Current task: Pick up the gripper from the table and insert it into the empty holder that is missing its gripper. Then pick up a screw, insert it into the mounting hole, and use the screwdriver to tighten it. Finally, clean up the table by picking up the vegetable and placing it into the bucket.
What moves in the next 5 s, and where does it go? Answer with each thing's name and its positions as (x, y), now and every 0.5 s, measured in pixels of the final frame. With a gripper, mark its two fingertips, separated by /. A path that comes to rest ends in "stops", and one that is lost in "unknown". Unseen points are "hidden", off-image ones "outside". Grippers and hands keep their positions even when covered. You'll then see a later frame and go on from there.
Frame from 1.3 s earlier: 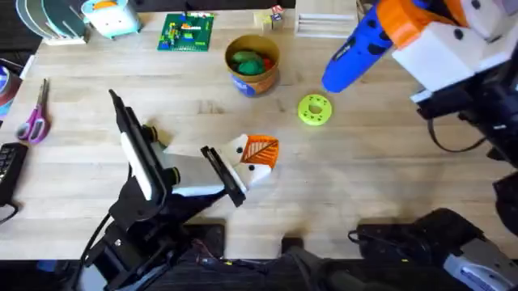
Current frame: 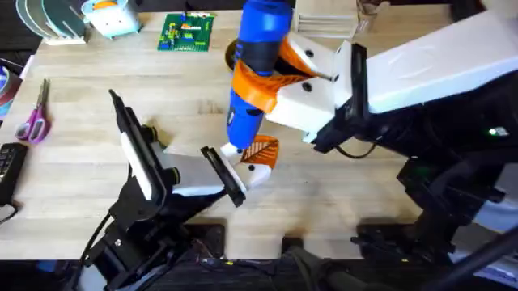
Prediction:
blue electric screwdriver: (255, 71) (258, 67) (261, 63) (264, 59) (260, 65) (256, 68) (255, 68) (254, 68) (258, 63) (271, 49) (284, 35)
right gripper: (236, 70)/(266, 47) (239, 63)/(270, 40) (242, 56)/(273, 33) (244, 49)/(277, 26) (241, 58)/(272, 35) (237, 60)/(267, 38) (236, 58)/(267, 37) (236, 58)/(266, 37) (240, 52)/(270, 32) (255, 35)/(283, 18) (269, 17)/(297, 4)

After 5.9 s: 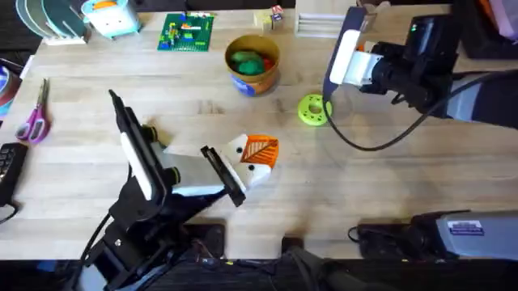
left gripper: (275, 138)/(278, 143) (275, 138)/(278, 143) (275, 138)/(278, 143) (232, 113)/(256, 120) (189, 88)/(233, 97) (152, 68)/(214, 77) (135, 82)/(195, 75) (118, 115)/(165, 89) (121, 138)/(159, 108) (132, 152)/(164, 120) (150, 111)/(174, 87)
right gripper: (352, 55)/(355, 43) (345, 76)/(348, 52) (340, 85)/(350, 33) (337, 78)/(344, 24) (335, 70)/(339, 15) (332, 62)/(335, 5) (332, 55)/(335, 0) stops

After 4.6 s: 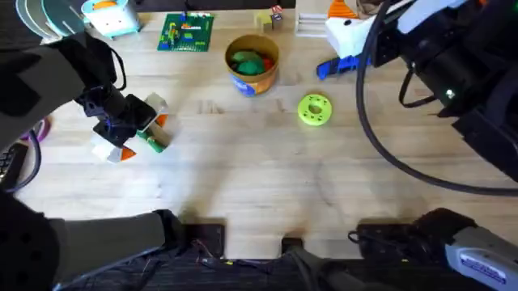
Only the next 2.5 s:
green toy asparagus bundle: (151, 138) hidden hidden hidden (259, 45) (261, 50)
left gripper: (134, 154)/(165, 122) (153, 100)/(176, 78) (173, 45)/(186, 35) (210, 40)/(221, 32) (252, 49)/(262, 40) (240, 61)/(275, 25)

